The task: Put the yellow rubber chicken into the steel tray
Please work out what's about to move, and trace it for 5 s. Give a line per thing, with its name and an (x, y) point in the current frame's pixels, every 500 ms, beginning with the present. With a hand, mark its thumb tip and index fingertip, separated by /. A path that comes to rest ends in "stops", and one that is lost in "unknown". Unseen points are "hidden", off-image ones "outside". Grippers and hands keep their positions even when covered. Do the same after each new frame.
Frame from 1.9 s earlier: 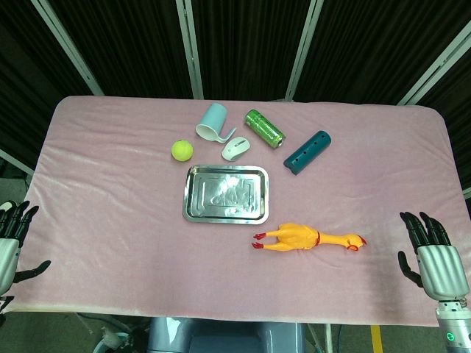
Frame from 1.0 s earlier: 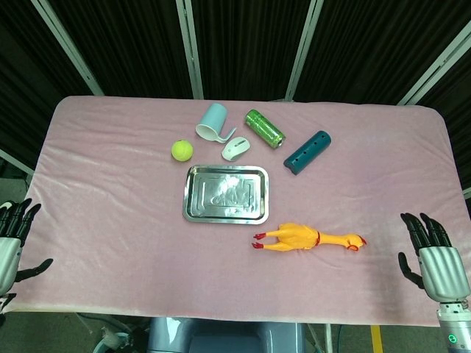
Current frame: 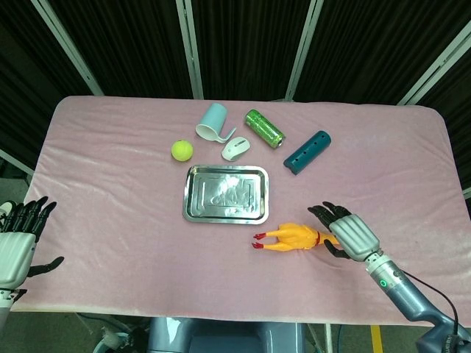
yellow rubber chicken: (307, 238) (307, 238) (307, 238) (308, 238) (309, 236) (308, 237) (302, 236) (294, 237) (285, 235) (274, 235) (261, 238)
left robot hand: (63, 257)/(56, 202) (63, 257)/(56, 202) (63, 257)/(57, 203) (66, 257)/(60, 203) (67, 257)/(61, 202) (69, 256)/(64, 201) (71, 258)/(68, 203) (92, 255)/(95, 200) (154, 254)/(166, 204) (204, 253)/(221, 205) (232, 250)/(246, 201)
right robot hand: (326, 240)/(308, 209) (314, 246)/(297, 215) (311, 250)/(294, 219) (312, 246)/(300, 221) (316, 244)/(306, 222) (322, 242)/(318, 229) (316, 242)/(313, 230) (311, 245)/(309, 232) (303, 242)/(300, 229) (293, 242)/(290, 229) (282, 245)/(279, 232)

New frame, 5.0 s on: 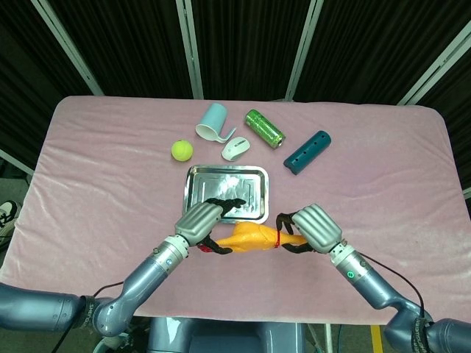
yellow rubber chicken: (261, 238) (255, 235) (255, 233) (257, 232) (261, 227) (262, 226) (263, 225) (263, 224) (263, 223) (265, 224) (269, 221)
left robot hand: (232, 250)/(246, 201) (245, 253)/(258, 207) (250, 238)/(258, 219) (252, 235)/(257, 214) (251, 235)/(256, 198) (252, 235)/(255, 190) (246, 235)/(252, 187) (247, 237)/(255, 190) (248, 227)/(254, 207) (249, 229)/(255, 209) (244, 240)/(249, 186)
right robot hand: (282, 245)/(279, 232) (274, 243)/(272, 229) (275, 240)/(273, 226) (277, 237)/(277, 224) (281, 234)/(283, 222) (281, 233)/(285, 223) (282, 233)/(285, 222) (281, 232)/(285, 223) (282, 232)/(286, 222) (283, 232)/(288, 223) (288, 230)/(293, 220)

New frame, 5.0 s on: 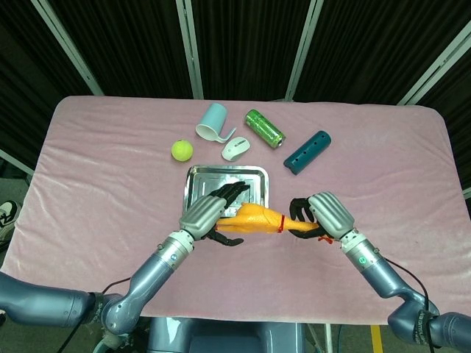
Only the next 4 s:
yellow rubber chicken: (269, 221) (261, 215) (242, 210) (231, 197) (224, 189) (223, 191) (233, 197) stops
left robot hand: (244, 240)/(249, 186) (220, 231)/(223, 172) (189, 231)/(188, 168) (172, 230)/(167, 169) (166, 228)/(161, 168) (166, 226)/(161, 168) (164, 224)/(157, 166) (146, 220)/(137, 163) (108, 219)/(94, 165)
right robot hand: (288, 230)/(293, 220) (283, 223)/(287, 213) (264, 216)/(267, 207) (252, 204)/(255, 194) (245, 196)/(249, 188) (243, 197)/(247, 188) (248, 201)/(242, 155) (273, 189)/(269, 154) (331, 174)/(328, 159)

